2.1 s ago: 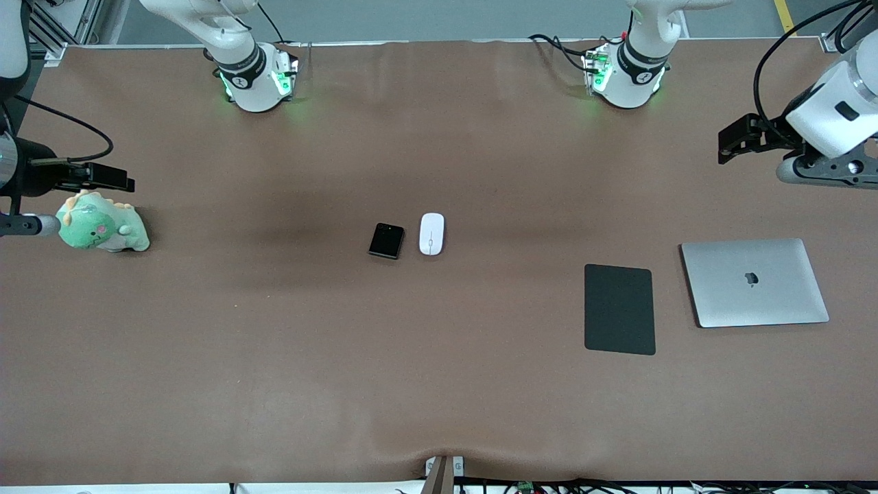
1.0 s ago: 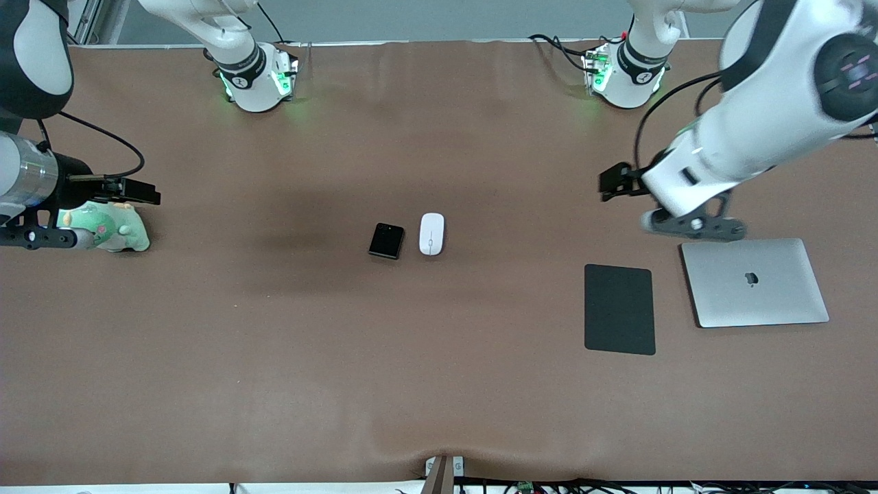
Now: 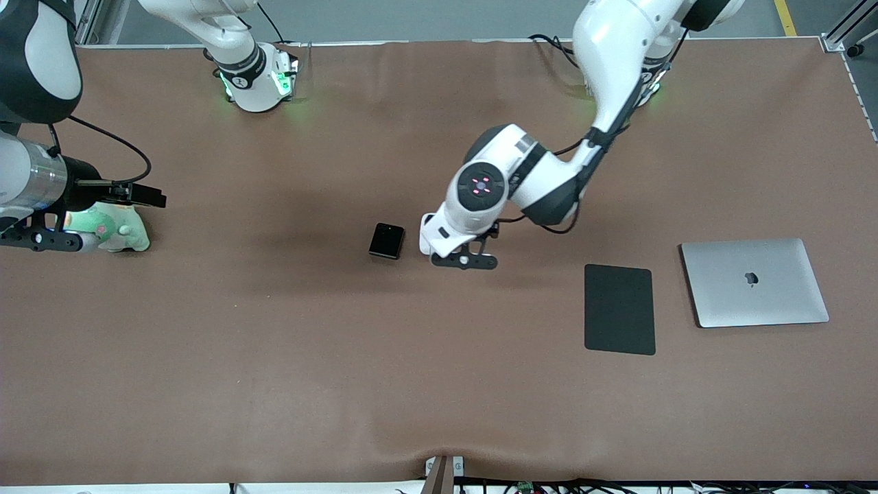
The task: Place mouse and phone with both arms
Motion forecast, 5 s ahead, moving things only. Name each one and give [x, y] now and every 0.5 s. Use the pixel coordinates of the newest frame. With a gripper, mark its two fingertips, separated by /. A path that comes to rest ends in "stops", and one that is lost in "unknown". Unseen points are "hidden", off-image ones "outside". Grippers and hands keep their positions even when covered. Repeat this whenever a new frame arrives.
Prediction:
white computer mouse: [432, 233] hidden hidden hidden hidden hidden hidden hidden [609, 309] [614, 313] [616, 315]
robot's left gripper: [439, 232]/[478, 235] [416, 228]/[452, 230] [414, 233]/[449, 235] [416, 235]/[442, 235] [416, 244]/[438, 244] [450, 253]/[476, 253] [528, 273]/[556, 274] [560, 280]/[587, 282] [591, 310]/[617, 312] [598, 320]/[622, 321] [605, 319]/[629, 320]
robot's right gripper: [116, 198]/[164, 202] [140, 204]/[186, 210] [167, 208]/[211, 215] [195, 212]/[237, 221] [225, 219]/[266, 228] [274, 223]/[311, 234] [320, 235]/[356, 243] [348, 241]/[382, 247] [359, 239]/[392, 245] [371, 237]/[404, 242] [374, 239]/[401, 244]

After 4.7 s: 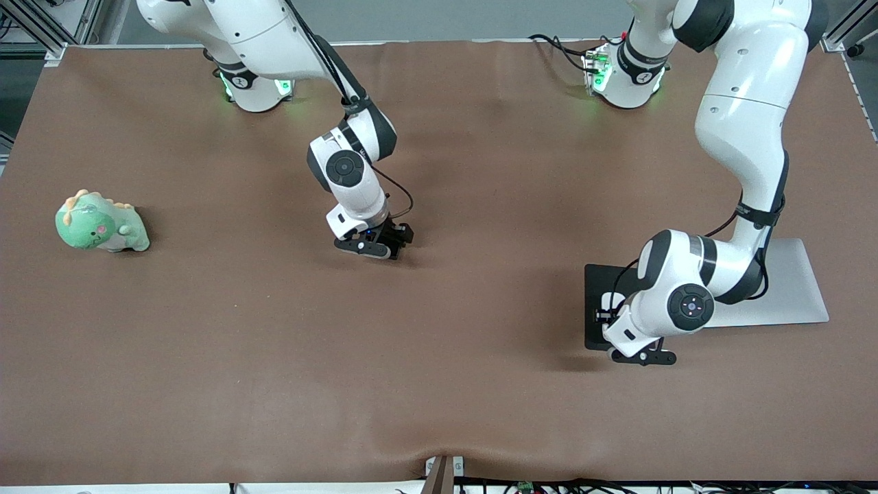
small black phone: [387, 240] [372, 243] [339, 245] [271, 242] [241, 235] [225, 233] [220, 231] stops
robot's left gripper: [600, 320]/[624, 320] [603, 320]/[630, 321] [604, 328]/[642, 329] [621, 319]/[664, 321] [649, 283]/[699, 284] [687, 237]/[743, 239] [742, 179]/[803, 185] [736, 173]/[796, 179] [722, 169]/[781, 176] stops
robot's right gripper: [371, 237]/[404, 243] [373, 239]/[400, 244] [324, 243]/[351, 251] [254, 236]/[281, 242] [224, 235]/[251, 238] [211, 232]/[238, 233] [204, 231]/[230, 231] [195, 234]/[227, 234] [161, 227]/[195, 225] [113, 224]/[151, 219] [58, 224]/[104, 216]

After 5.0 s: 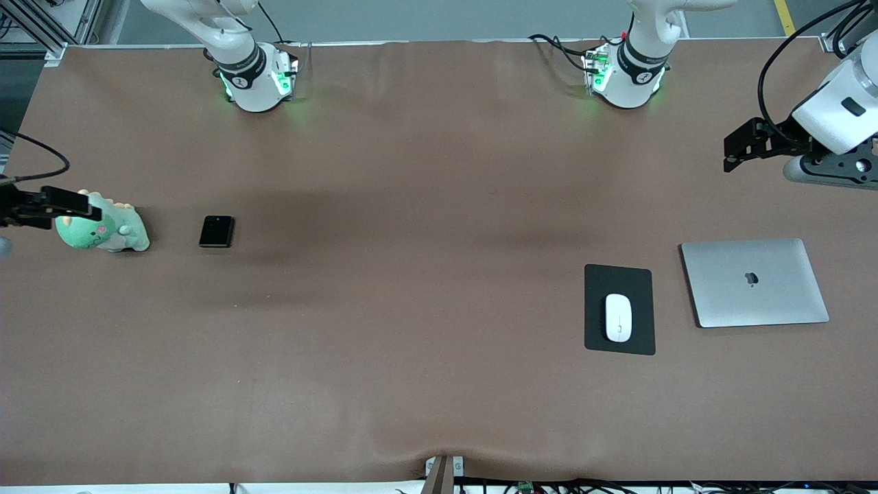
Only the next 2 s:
robot's left gripper: [726, 169]/[786, 176] [732, 167]/[793, 174] [736, 168]/[798, 174] [741, 167]/[804, 173] [748, 168]/[811, 173]
robot's right gripper: [54, 224]/[100, 216] outside/[51, 206] outside/[43, 160] [11, 151]/[65, 142] [16, 146]/[69, 142]

